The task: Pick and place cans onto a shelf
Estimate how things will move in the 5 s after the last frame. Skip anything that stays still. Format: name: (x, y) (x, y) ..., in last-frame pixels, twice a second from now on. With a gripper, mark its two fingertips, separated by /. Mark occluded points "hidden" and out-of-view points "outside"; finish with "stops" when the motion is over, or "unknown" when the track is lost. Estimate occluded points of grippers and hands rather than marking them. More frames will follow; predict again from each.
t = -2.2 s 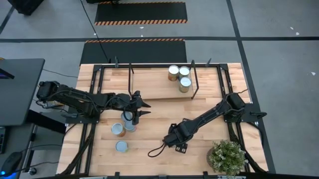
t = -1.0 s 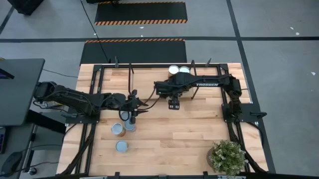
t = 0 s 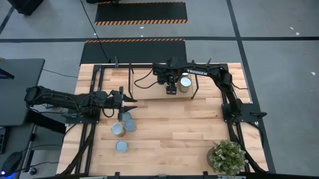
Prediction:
robot's right gripper: (171, 89)/(172, 79) (173, 88)/(173, 77) (177, 88)/(178, 77) (171, 85)/(171, 74) (173, 83)/(173, 71) (166, 83)/(166, 72) (164, 79)/(166, 68) (167, 84)/(168, 74) (170, 86)/(170, 75) (181, 90)/(182, 78) (190, 89)/(189, 78)

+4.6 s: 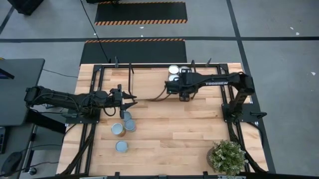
can with pale green label: (122, 147) (122, 147) (122, 147) (122, 147) (122, 147) (122, 147) (122, 147) (122, 147) (122, 147) (123, 146) (136, 144)
robot's left gripper: (137, 97)/(138, 102) (137, 97)/(138, 102) (137, 97)/(138, 102) (137, 97)/(138, 102) (138, 106)/(137, 112) (138, 112)/(138, 119) (119, 127)/(120, 134) (105, 141)/(109, 146) (111, 150)/(115, 158) (119, 147)/(124, 155) (133, 141)/(137, 150)
robot's right gripper: (183, 90)/(184, 78) (191, 88)/(190, 78) (188, 86)/(186, 75) (177, 90)/(178, 78) (171, 112)/(172, 100) (171, 130)/(170, 118) (171, 128)/(170, 116) stops

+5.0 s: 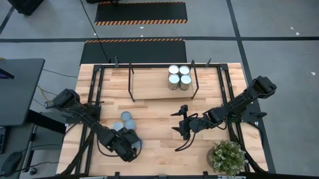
can with pale green label: (136, 144) (150, 138) (152, 137) (155, 138) (158, 138) (161, 134) (160, 100) (161, 88) (161, 88) hidden (161, 86)
robot's left gripper: (133, 141)/(137, 150) (146, 136)/(149, 145) (147, 136)/(150, 144) (150, 138)/(151, 143) (152, 136)/(153, 141) (148, 137)/(150, 142) (150, 136)/(151, 142) (150, 139)/(150, 145) (150, 141)/(150, 146) (143, 135)/(143, 140) (127, 131)/(129, 139)
robot's right gripper: (172, 128)/(171, 115) (172, 136)/(169, 123) (163, 142)/(159, 130) (159, 144)/(154, 130) (159, 145)/(153, 132) (161, 140)/(156, 130) (157, 106)/(156, 95) (157, 97)/(157, 87) (157, 92)/(159, 81) (157, 88)/(159, 76) (159, 99)/(159, 85)

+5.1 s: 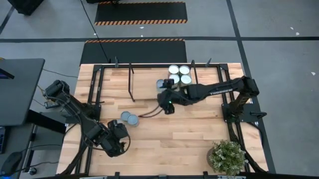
can with orange label: (119, 127) (119, 127) (119, 127) (120, 128) (122, 130) (135, 134) (151, 133) (157, 131) stops
robot's left gripper: (124, 134)/(126, 143) (104, 131)/(108, 138) (109, 129)/(114, 139) (117, 123)/(123, 134) (122, 124)/(127, 135) (137, 129)/(139, 140) (154, 128)/(154, 139) (161, 128)/(160, 139) (161, 127)/(161, 138) (161, 123)/(161, 137) (154, 122)/(154, 136)
robot's right gripper: (160, 101)/(160, 88) (168, 110)/(168, 96) (168, 112)/(167, 98) (168, 113)/(168, 98) (167, 116)/(166, 102) (162, 131)/(160, 117) (168, 131)/(166, 117) (172, 131)/(170, 117) (172, 131)/(169, 117) (172, 131)/(169, 117) (170, 133)/(168, 119)

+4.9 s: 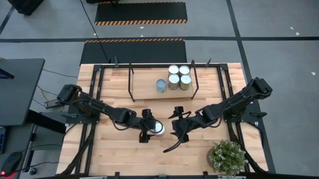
can with orange label: (159, 129) (159, 130) (159, 130) (162, 125) hidden hidden (160, 110) (153, 81) (154, 76) (157, 72) (160, 72)
robot's left gripper: (156, 121)/(155, 135) (150, 128)/(151, 142) (150, 121)/(154, 134) (146, 110)/(153, 120) (146, 122)/(150, 135) (137, 123)/(141, 137) (134, 125)/(137, 139) (134, 123)/(139, 137) stops
robot's right gripper: (170, 133)/(168, 119) (167, 136)/(164, 123) (164, 136)/(160, 123) (166, 131)/(162, 118) (161, 134)/(156, 121) (164, 131)/(159, 120) (163, 123)/(159, 111) (154, 84)/(154, 71) (155, 81)/(155, 70) (158, 70)/(160, 60) (159, 75)/(161, 65)

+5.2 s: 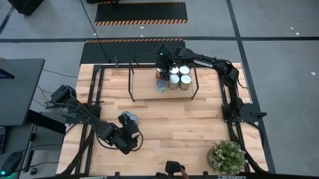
silver-topped can with brownish label: (173, 82) (173, 82) (173, 82) (173, 82) (173, 82) (173, 83) (173, 84) (173, 87) (173, 89) (172, 90) hidden
robot's left gripper: (135, 121)/(140, 135) (135, 121)/(140, 135) (135, 122)/(139, 135) (134, 123)/(139, 136) (135, 122)/(139, 135) (136, 120)/(140, 133) (136, 120)/(140, 133) (136, 120)/(140, 133) (138, 111)/(143, 124) (140, 98)/(143, 110) (133, 92)/(138, 104)
robot's right gripper: (159, 75)/(161, 66) (160, 78)/(162, 67) (166, 80)/(167, 68) (172, 89)/(169, 77) (173, 89)/(170, 77) (175, 87)/(174, 75) (175, 91)/(174, 80) (175, 97)/(173, 86) (174, 92)/(173, 79) (173, 87)/(172, 74) (171, 95)/(170, 82)

